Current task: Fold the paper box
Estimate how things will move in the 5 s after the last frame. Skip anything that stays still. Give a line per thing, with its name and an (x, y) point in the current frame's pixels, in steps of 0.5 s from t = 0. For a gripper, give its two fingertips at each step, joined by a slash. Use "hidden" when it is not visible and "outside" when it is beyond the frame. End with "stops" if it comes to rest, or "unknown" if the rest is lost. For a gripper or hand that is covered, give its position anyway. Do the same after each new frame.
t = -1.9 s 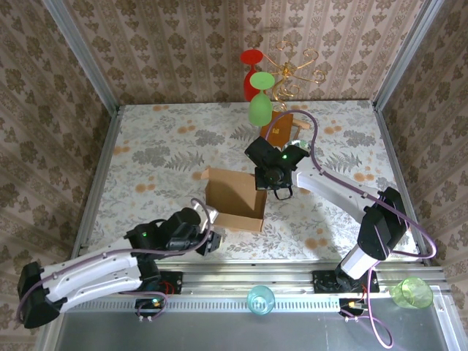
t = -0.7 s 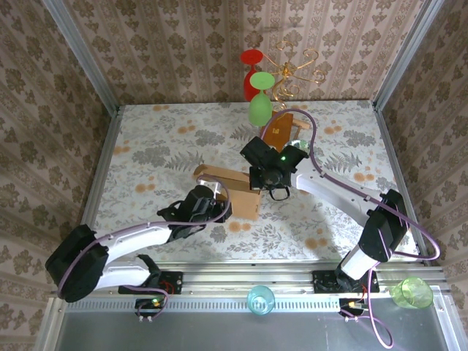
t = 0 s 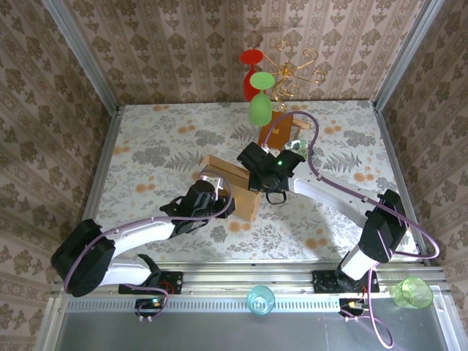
brown cardboard box: (231, 189) (230, 189) (229, 193) (227, 195) (226, 192) (225, 190) (222, 189) (219, 188) stops
robot's left gripper: (230, 202)/(235, 202) (224, 195)/(232, 195) (189, 189)/(199, 185) (197, 189)/(204, 184) (195, 181)/(202, 175) (190, 169)/(195, 163) (185, 169)/(190, 162) (184, 175)/(190, 168) (175, 185)/(182, 175) (176, 171)/(185, 168) (180, 167)/(190, 171)
robot's right gripper: (263, 183)/(263, 183) (260, 185)/(261, 185) (258, 183)/(258, 183) (258, 181)/(258, 181) (255, 178)/(256, 178) (244, 158)/(244, 158) (241, 154)/(241, 154) (240, 159)/(240, 159) stops

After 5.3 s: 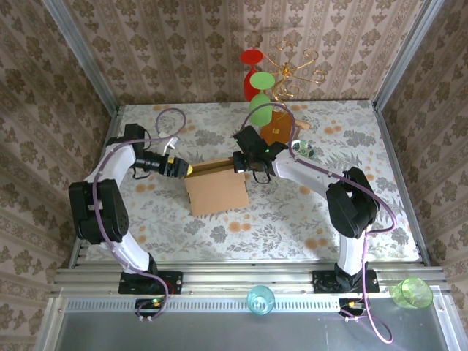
brown cardboard box: (217, 187) (218, 188) (224, 191) (230, 192) (229, 190) (229, 190) (230, 192) stops
robot's left gripper: (182, 167)/(191, 170) (189, 172)/(197, 175) (202, 180)/(209, 184) (209, 190)/(215, 193) (209, 185)/(214, 191) (209, 185)/(214, 194) (211, 188)/(215, 198) stops
robot's right gripper: (241, 160)/(241, 160) (241, 161)/(241, 161) (243, 159)/(243, 159) (244, 160)/(244, 160) (246, 156)/(247, 156) (258, 142)/(267, 142) (255, 163)/(261, 161) (257, 166)/(263, 164) (263, 159)/(271, 161) (264, 166)/(273, 173) (260, 177)/(270, 190)

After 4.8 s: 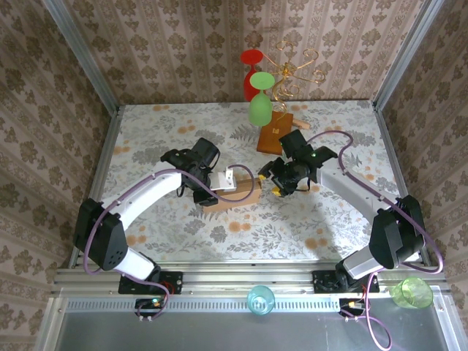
robot's left gripper: (213, 189)/(214, 200) (213, 189)/(214, 200) (214, 188)/(215, 199) (216, 185)/(218, 199) (218, 182)/(222, 199) (196, 175)/(208, 188) (185, 184)/(195, 188) (191, 189)/(201, 193) (192, 186)/(199, 189) (195, 186)/(200, 188) (196, 186)/(199, 187)
robot's right gripper: (261, 178)/(271, 190) (258, 171)/(268, 187) (254, 173)/(262, 191) (251, 178)/(259, 193) (250, 174)/(257, 188) (249, 170)/(255, 184) stops

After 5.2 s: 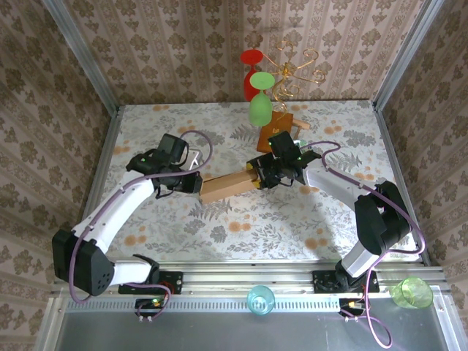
robot's left gripper: (197, 186)/(200, 186) (199, 187)/(202, 187) (200, 188)/(202, 187) (200, 187)/(202, 187) (200, 184)/(202, 184) (200, 181)/(202, 181) (205, 176)/(206, 176) (205, 175)/(207, 175) (195, 187)/(207, 186) (193, 176)/(202, 168) (200, 174)/(206, 169)

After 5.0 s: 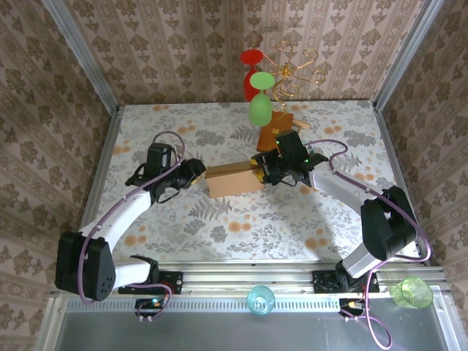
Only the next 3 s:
brown cardboard box: (235, 180) (235, 180) (235, 179) (237, 185) (241, 201) (243, 208) (243, 208)
robot's left gripper: (200, 174)/(205, 168) (203, 176)/(207, 173) (204, 176)/(207, 173) (206, 178)/(210, 175) (200, 207)/(207, 203) (149, 177)/(172, 165) (136, 191)/(163, 189)
robot's right gripper: (253, 163)/(257, 174) (254, 162)/(259, 176) (263, 160)/(268, 170) (267, 168)/(270, 175) (286, 197)/(294, 206) (324, 148)/(350, 164) (319, 171)/(346, 175)

